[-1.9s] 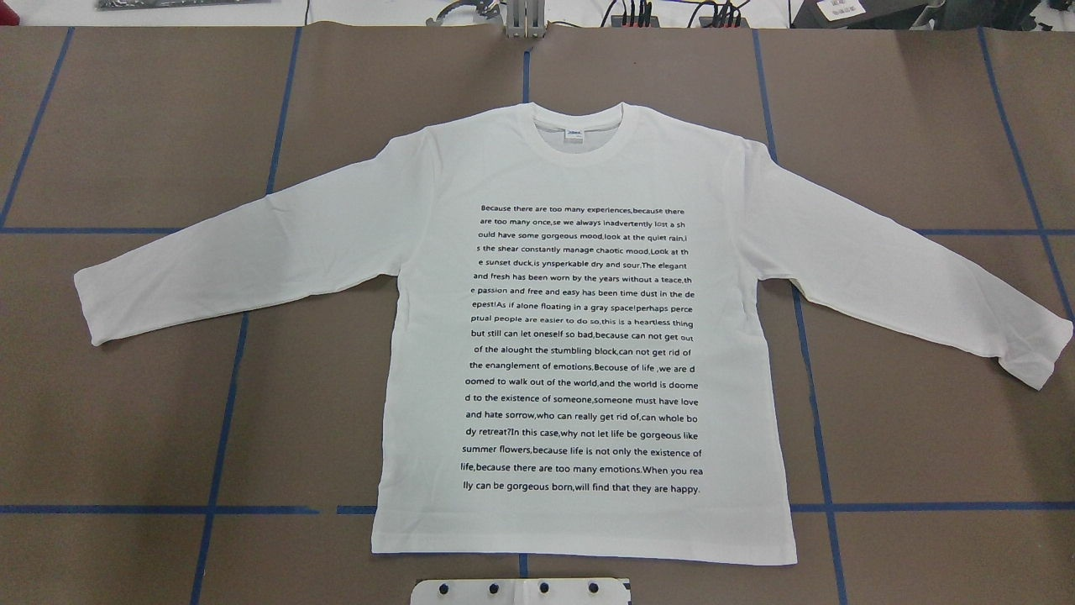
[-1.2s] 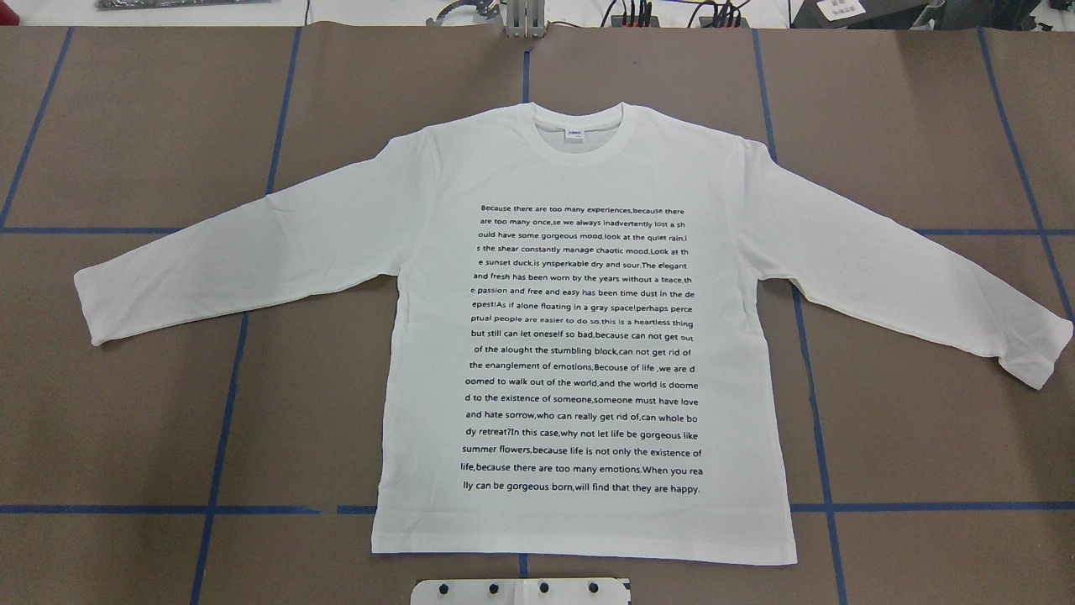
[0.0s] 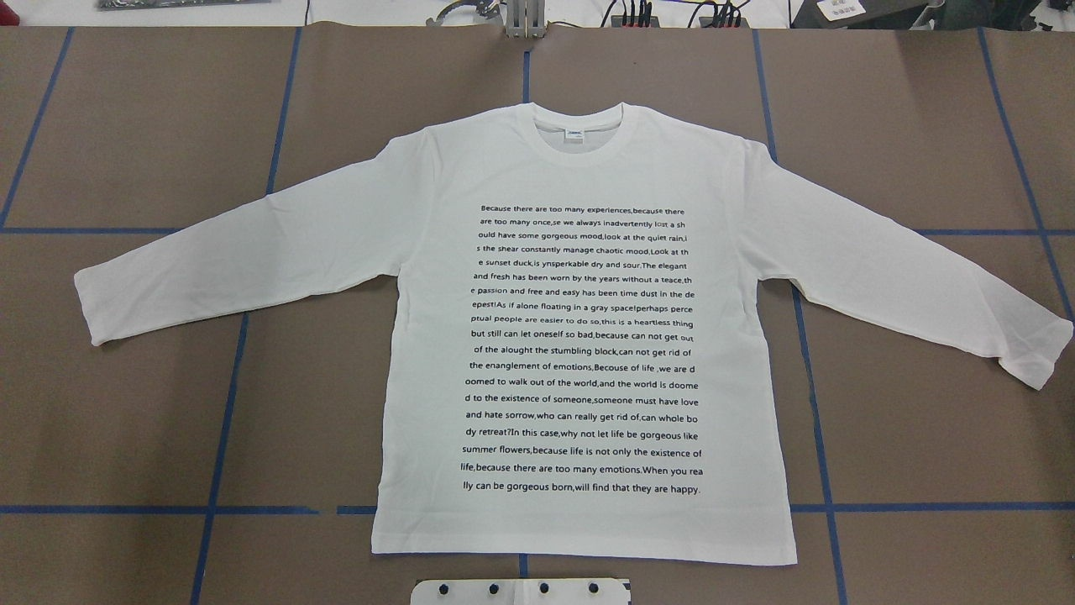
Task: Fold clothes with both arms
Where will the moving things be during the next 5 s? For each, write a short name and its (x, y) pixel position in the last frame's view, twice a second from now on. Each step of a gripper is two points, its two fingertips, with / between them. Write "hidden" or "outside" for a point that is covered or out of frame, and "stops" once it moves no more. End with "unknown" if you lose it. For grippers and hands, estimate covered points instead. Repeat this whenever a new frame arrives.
white long-sleeved printed shirt: (576, 319) (576, 319) (576, 319) (576, 319) (576, 319) (576, 319) (576, 319) (575, 319) (568, 317) (552, 316) (539, 319)
robot's right gripper: outside outside (1060, 309)/outside (1049, 313)/outside (1045, 318)/outside (1043, 322)/outside (1057, 322)/(1058, 322) (1036, 302)/(1038, 302) (986, 249)/(987, 249) (830, 160)/(831, 160) (635, 128)/(637, 129)

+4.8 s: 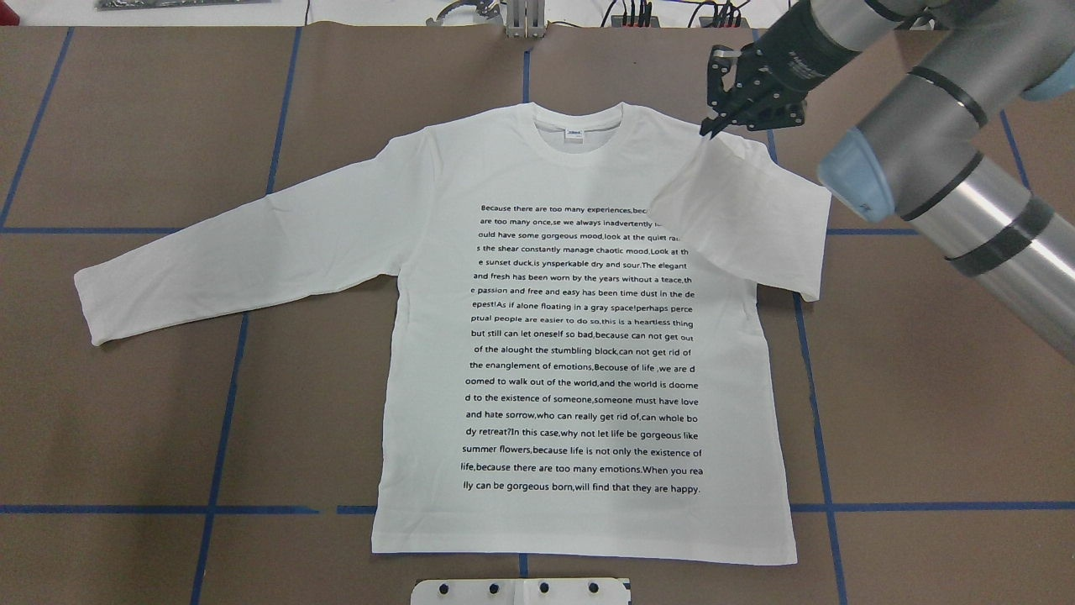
robot's left gripper: outside outside outside outside outside outside outside outside outside outside (9, 270)/(59, 269)
robot's right gripper: (709, 135)/(710, 136) (547, 151)/(548, 152) (484, 212)/(485, 213) (446, 235)/(447, 235) (432, 251)/(433, 252) (422, 253)/(423, 254) (407, 236)/(409, 237) (389, 224)/(418, 233) (396, 179)/(457, 209) (574, 160)/(631, 196) (712, 174)/(767, 206)

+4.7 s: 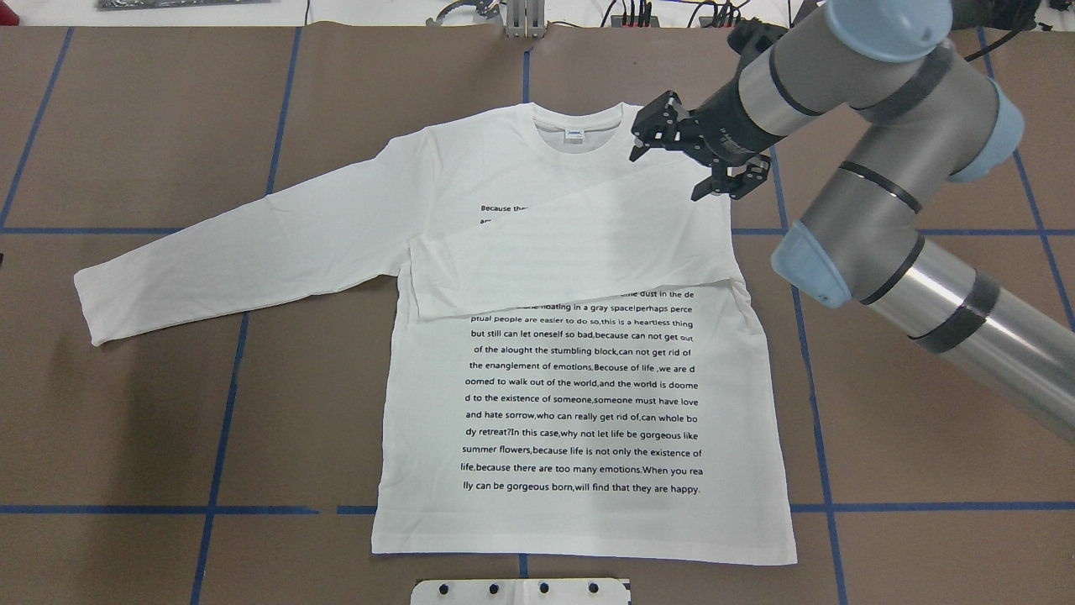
robot's left gripper: outside (29, 272)/(77, 269) (51, 268)/(93, 266) (56, 264)/(97, 263) (56, 259)/(96, 258) (53, 257)/(93, 256) (59, 265)/(98, 265) (68, 276)/(101, 276) (77, 278)/(92, 278) (96, 266)/(96, 266) (173, 227)/(173, 227)
robot's right gripper: (634, 159)/(690, 194) (737, 185)/(792, 216) (762, 198)/(818, 227) (788, 201)/(844, 230) (805, 204)/(861, 234) (815, 207)/(872, 237) (820, 209)/(877, 238) (821, 208)/(877, 238) (821, 207)/(877, 237) (820, 207)/(877, 237) (856, 207)/(914, 232)

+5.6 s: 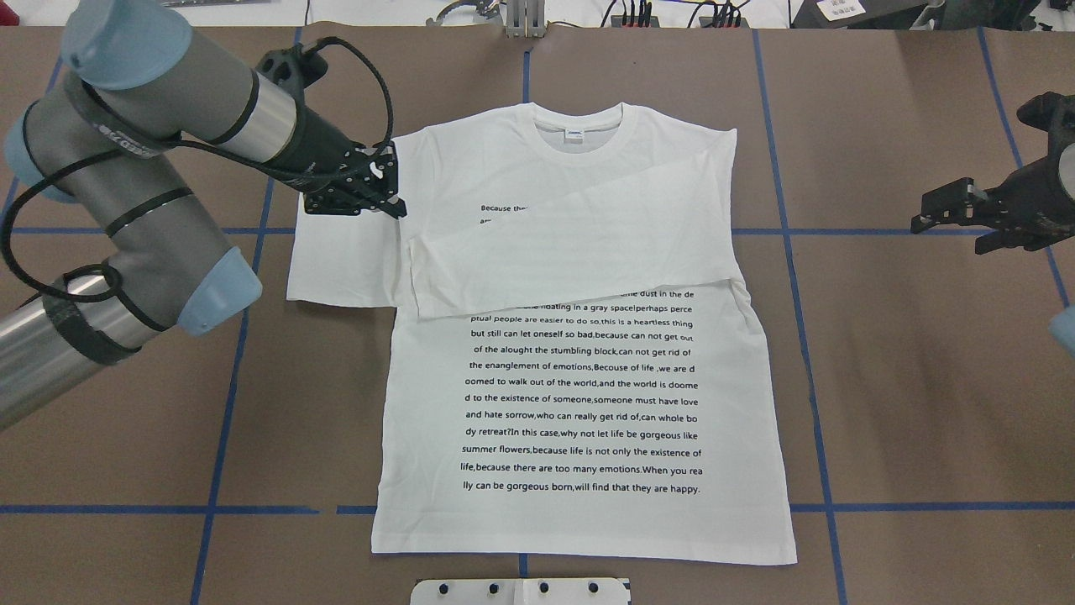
robot's left gripper: (402, 210)/(402, 210) (540, 166)/(541, 165) (647, 188)/(648, 188) (693, 230)/(693, 230) (712, 257)/(712, 257) (731, 262)/(731, 262) (744, 270)/(746, 269) (755, 274)/(764, 270) (740, 268)/(783, 250) (613, 276)/(654, 262) (502, 296)/(542, 285)
robot's right gripper: (914, 228)/(974, 247) (923, 233)/(983, 252) (928, 237)/(988, 257) (931, 238)/(991, 258) (931, 236)/(992, 257) (932, 234)/(992, 255) (932, 230)/(993, 252) (936, 232)/(996, 253) (931, 230)/(992, 255) (881, 249)/(938, 285) (805, 322)/(859, 365)

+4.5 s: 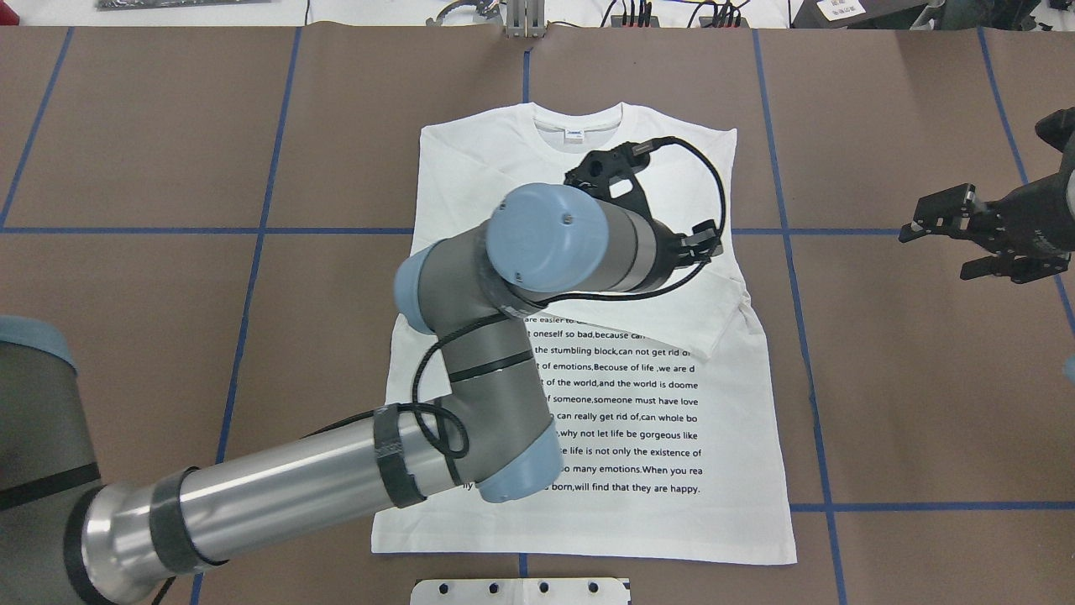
robot's left gripper: (603, 277)/(643, 264) (494, 297)/(534, 287) (442, 297)/(481, 288) (436, 299)/(477, 290) (437, 299)/(480, 288) (439, 299)/(482, 288) (437, 299)/(480, 287) (435, 299)/(478, 287) (425, 319)/(467, 302) (402, 450)/(444, 428) (365, 535)/(409, 511)
robot's right gripper: (875, 253)/(932, 290) (800, 328)/(855, 372) (758, 422)/(811, 469) (755, 478)/(807, 528) (762, 502)/(809, 551) (762, 523)/(806, 566) (763, 541)/(801, 577) (777, 559)/(780, 561) stops

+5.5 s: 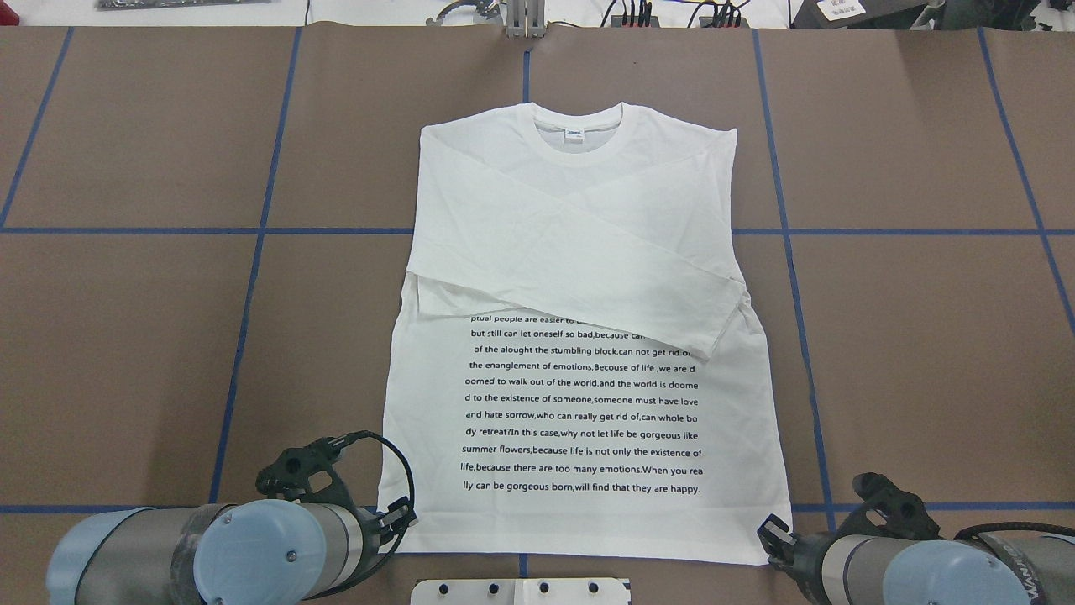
white long-sleeved printed shirt: (578, 339) (578, 339) (578, 339) (578, 339) (578, 339) (574, 345) (569, 352) (569, 333) (571, 300) (574, 268) (578, 244)
robot's left gripper: (353, 553)/(396, 528) (357, 560)/(395, 539) (363, 561)/(392, 546) (375, 556)/(382, 552) (385, 552)/(386, 552) (352, 557)/(352, 557) (333, 563)/(334, 563) (386, 502)/(386, 502) (411, 349)/(412, 349) (411, 216)/(411, 216) (405, 150)/(406, 149)
robot's right gripper: (774, 558)/(775, 558) (774, 555)/(775, 556) (775, 554)/(776, 556) (779, 554)/(780, 555) (781, 553)/(782, 555) (773, 560)/(774, 561) (766, 575)/(767, 576) (780, 526)/(781, 527) (783, 406)/(784, 407) (762, 252)/(763, 252) (771, 171)/(772, 172)

